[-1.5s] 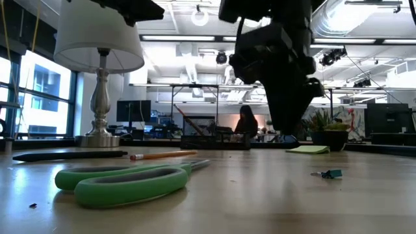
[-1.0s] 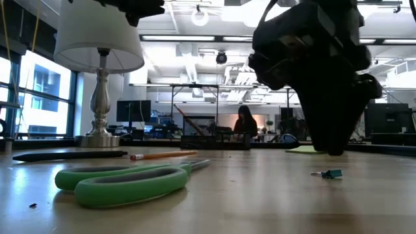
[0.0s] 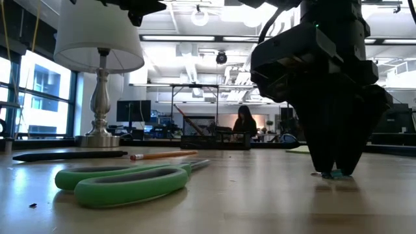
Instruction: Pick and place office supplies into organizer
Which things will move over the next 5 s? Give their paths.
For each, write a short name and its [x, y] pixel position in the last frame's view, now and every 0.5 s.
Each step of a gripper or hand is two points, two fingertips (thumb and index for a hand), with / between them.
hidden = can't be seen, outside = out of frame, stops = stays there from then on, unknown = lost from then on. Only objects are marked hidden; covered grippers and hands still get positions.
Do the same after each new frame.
teal binder clip: [330, 174] [330, 173] [330, 173] [320, 164] [295, 143] [268, 149] [242, 163] [244, 164] [246, 164] stops
robot's right gripper: [330, 172]/[350, 174] [332, 182]/[347, 182] [335, 180]/[344, 178] [337, 178]/[340, 176] [304, 148]/[306, 148] [254, 124]/[254, 124] [229, 135]/[238, 135] [238, 160]/[246, 158] [242, 144]/[249, 143] [238, 146]/[250, 143] [237, 159]/[250, 156]

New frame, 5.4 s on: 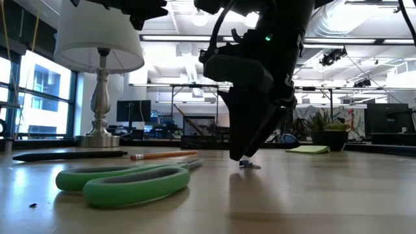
teal binder clip: [248, 164] [248, 164] [248, 164] [248, 164] [247, 164] [238, 160] [222, 145] [204, 120] hidden hidden hidden
robot's right gripper: [237, 158]/[249, 155] [241, 159]/[250, 156] [239, 158]/[248, 155] [242, 171]/[249, 167] [248, 175]/[252, 173] [239, 167]/[241, 165] [218, 149]/[220, 147] [192, 112]/[194, 111] [198, 113]/[200, 113] [196, 110]/[198, 110] [196, 110]/[201, 111]

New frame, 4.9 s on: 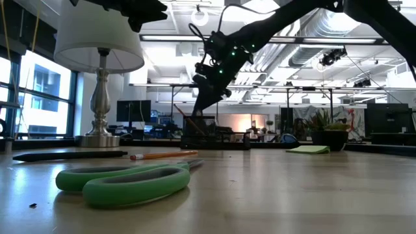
orange pencil: [163, 155] [163, 155] [163, 155] [163, 155] [163, 155] [163, 155] [163, 155] [163, 155] [163, 155] [162, 155] [172, 145]
robot's left gripper: [167, 16]/[166, 10] [167, 17]/[166, 11] [165, 19]/[164, 12] [169, 24]/[169, 17] outside [207, 14]/[207, 4] [153, 89]/[157, 82] [167, 125]/[172, 121] [160, 141]/[168, 139] [159, 156]/[166, 156] [159, 156]/[160, 156]
robot's right gripper: [195, 109]/[200, 109] [209, 118]/[214, 118] [233, 111]/[236, 110] [259, 105]/[264, 106] [253, 101]/[256, 101] [256, 107]/[258, 107] [253, 104]/[254, 104] [248, 97]/[248, 95] [249, 99]/[250, 96] stops

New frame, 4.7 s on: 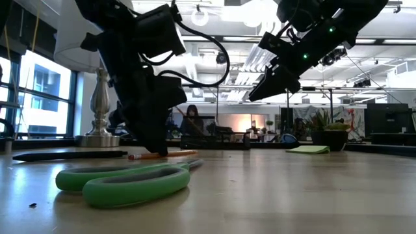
orange pencil: [162, 155] [178, 138] [195, 121] [211, 105] [214, 103] [217, 102] [220, 101] [220, 97] [211, 77] [194, 77] [193, 91]
robot's left gripper: [158, 156]/[163, 156] [161, 154]/[162, 154] [192, 117]/[192, 117] [203, 105]/[203, 105] [206, 103]/[206, 103] [208, 102]/[208, 102] [233, 60]/[233, 60] [209, 47]/[209, 47] [212, 22]/[212, 22] [207, 3]/[207, 3] [203, 4]/[203, 4]
robot's right gripper: [250, 100]/[250, 97] [249, 100]/[248, 99] [246, 86]/[242, 86] [236, 100]/[232, 97] [234, 108]/[230, 103] [233, 106]/[232, 106] [233, 108]/[233, 107] [229, 105]/[229, 105] [216, 79]/[216, 79] [197, 83]/[197, 83] [197, 97]/[197, 97]

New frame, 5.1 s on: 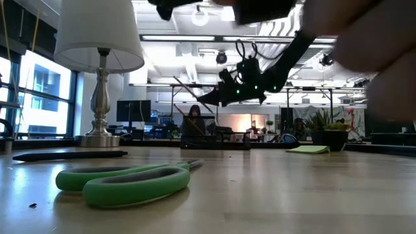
orange pencil: [194, 95] [192, 105] [187, 113] [180, 127] [178, 144] stops
hand on the right: [306, 0]/[218, 0] [301, 20]/[204, 33] [307, 36]/[212, 72] [324, 40]/[252, 95] [332, 36]/[276, 86] outside outside outside outside outside outside
robot's left gripper: outside [201, 6]/[201, 6] [201, 6]/[201, 6] [197, 15]/[197, 15] [192, 17]/[192, 17] [180, 46]/[180, 46] [168, 77]/[168, 77] [158, 103]/[158, 103] [157, 106]/[157, 106] [163, 104]/[163, 104] [156, 126]/[159, 127]
robot's right gripper: [196, 99]/[196, 100] [191, 103]/[191, 103] [194, 109]/[194, 110] [199, 114]/[199, 118] [200, 102]/[200, 105] [217, 84]/[218, 85] [246, 95]/[246, 95] [247, 104]/[247, 103] [237, 90]/[238, 90] [241, 85]/[241, 85] [243, 65]/[243, 65]

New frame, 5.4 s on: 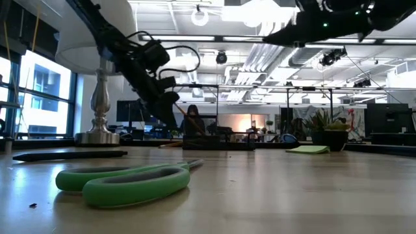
black mesh desk organizer: [215, 136] [215, 136] [215, 136] [217, 136] [222, 136] [223, 136] [225, 136] [227, 136] [230, 136] stops
robot's left gripper: [169, 123]/[175, 125] [166, 129]/[170, 131] [167, 136]/[171, 139] [173, 138]/[177, 141] [177, 138]/[181, 140] [178, 140]/[182, 142] [175, 143]/[178, 145] [185, 138]/[188, 139] [189, 130]/[191, 131] [174, 128]/[176, 130] [181, 109]/[183, 110]
robot's right gripper: [262, 41]/[262, 41] [272, 42]/[272, 42] [272, 40]/[272, 40] [272, 42]/[272, 42] [273, 43]/[272, 43] [272, 43]/[272, 43] [273, 45]/[273, 45] [273, 46]/[273, 46] [274, 50]/[274, 50] stops

